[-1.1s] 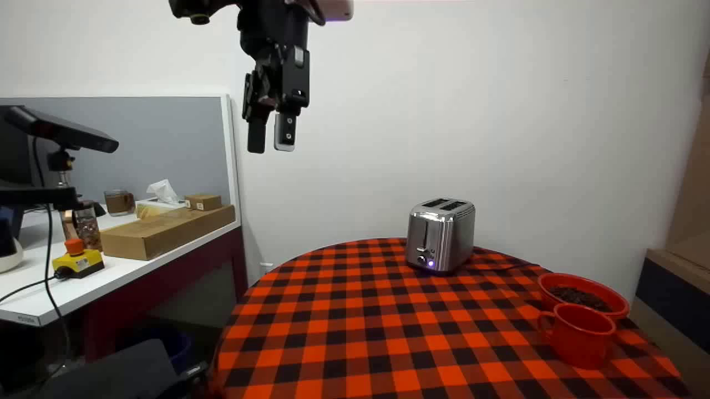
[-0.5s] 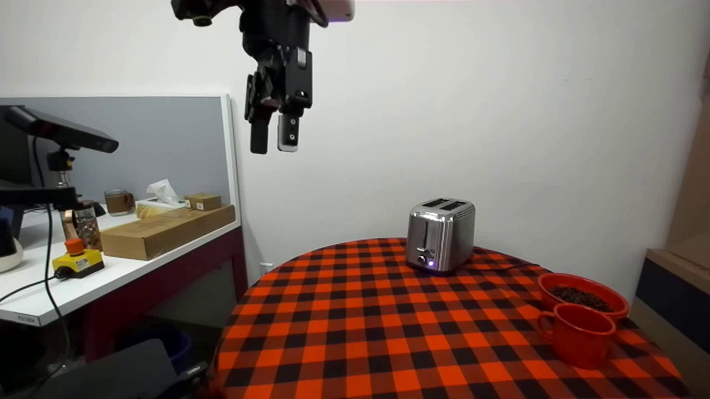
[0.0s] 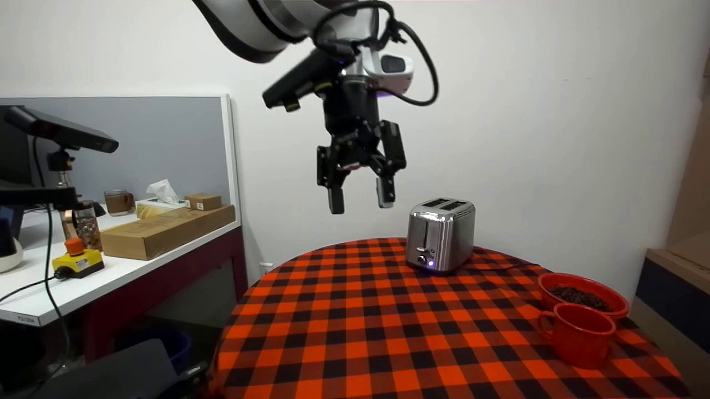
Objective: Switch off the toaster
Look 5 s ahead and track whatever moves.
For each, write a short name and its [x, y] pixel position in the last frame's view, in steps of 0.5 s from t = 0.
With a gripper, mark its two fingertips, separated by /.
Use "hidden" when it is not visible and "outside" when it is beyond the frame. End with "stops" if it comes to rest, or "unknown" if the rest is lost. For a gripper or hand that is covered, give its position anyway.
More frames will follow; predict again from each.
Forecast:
gripper: [387, 208]/[342, 214] [463, 238]/[418, 241] [455, 243]/[417, 245] [453, 249]/[418, 252] [455, 259]/[423, 262] [456, 271]/[424, 273] [456, 272]/[424, 273] [460, 258]/[429, 265] [465, 254]/[434, 264] [464, 258]/[434, 268] [463, 260]/[434, 269]

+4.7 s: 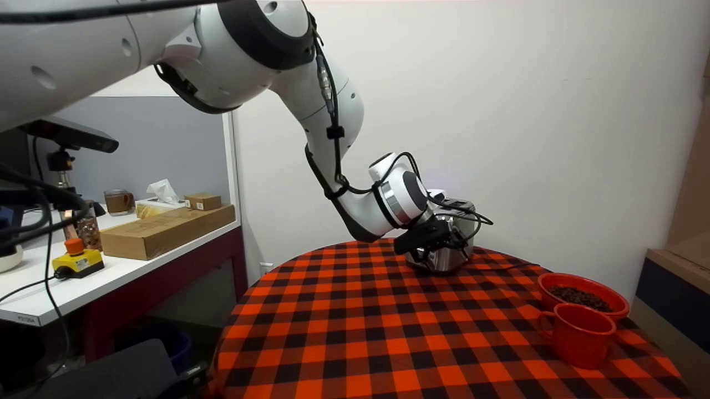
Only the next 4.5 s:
gripper: [463, 259]/[434, 269] [463, 261]/[434, 269] [464, 261]/[436, 266] [464, 261]/[435, 266] [463, 263]/[433, 267] [462, 264]/[433, 267] [465, 260]/[435, 262] [459, 264]/[428, 268] [461, 256]/[428, 259] [423, 239]/[393, 241]

